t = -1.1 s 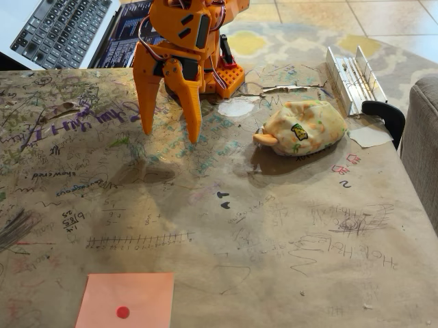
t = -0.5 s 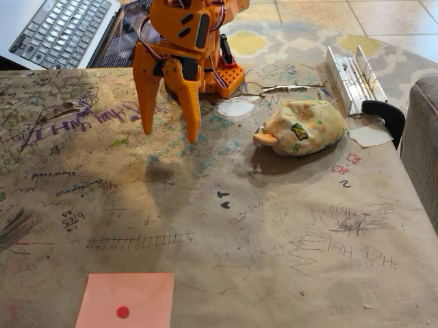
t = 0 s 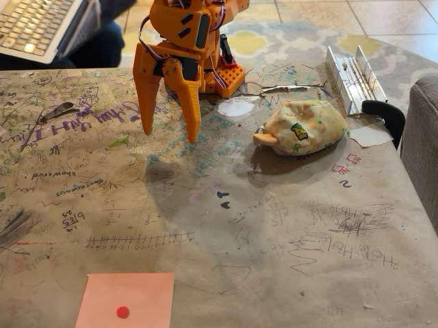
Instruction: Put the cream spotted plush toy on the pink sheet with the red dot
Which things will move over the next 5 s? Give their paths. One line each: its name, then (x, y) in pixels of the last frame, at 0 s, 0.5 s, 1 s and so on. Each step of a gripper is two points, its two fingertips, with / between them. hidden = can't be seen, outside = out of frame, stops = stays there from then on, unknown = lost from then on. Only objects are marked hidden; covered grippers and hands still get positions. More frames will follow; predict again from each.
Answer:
cream spotted plush toy: (302, 128) (302, 128) (302, 128) (302, 128) (302, 128) (303, 130) (304, 132) (305, 134) (298, 131) (273, 114) hidden
silver laptop: (42, 26) (29, 19) (19, 16) (12, 12) stops
gripper: (148, 137)/(175, 148) (148, 137)/(175, 148) (164, 142)/(194, 150) (162, 141)/(193, 149) (187, 68)/(212, 59) (253, 98)/(308, 98) (260, 126)/(317, 132) (269, 130)/(322, 141) (288, 133)/(293, 134) (276, 104)/(278, 104) outside

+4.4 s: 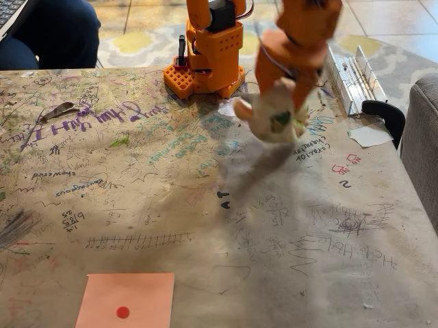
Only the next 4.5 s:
cream spotted plush toy: (273, 114) hidden hidden (127, 264) stops
gripper: (276, 114)/(278, 115) (210, 2)/(211, 1) outside (138, 25)/(139, 19) (105, 151)/(114, 172) (185, 107)/(213, 101) (189, 137)/(203, 138) (226, 145)/(261, 141) (252, 140)/(284, 131) (252, 139)/(285, 131)

